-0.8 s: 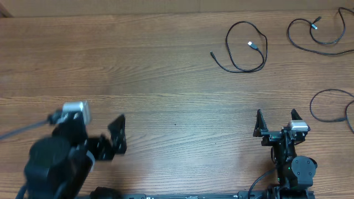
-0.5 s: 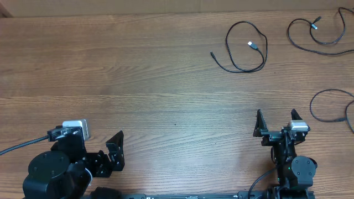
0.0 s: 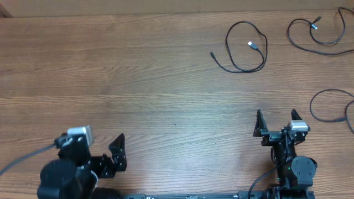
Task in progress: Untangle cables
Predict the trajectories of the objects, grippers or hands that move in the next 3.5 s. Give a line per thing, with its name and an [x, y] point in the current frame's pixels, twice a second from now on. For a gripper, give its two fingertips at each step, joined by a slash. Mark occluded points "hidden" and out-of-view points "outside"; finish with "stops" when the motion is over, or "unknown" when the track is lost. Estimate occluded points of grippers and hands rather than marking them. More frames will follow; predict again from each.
robot's left gripper: [90, 137]/[123, 135] [94, 133]/[125, 133] [101, 116]/[132, 119] stops

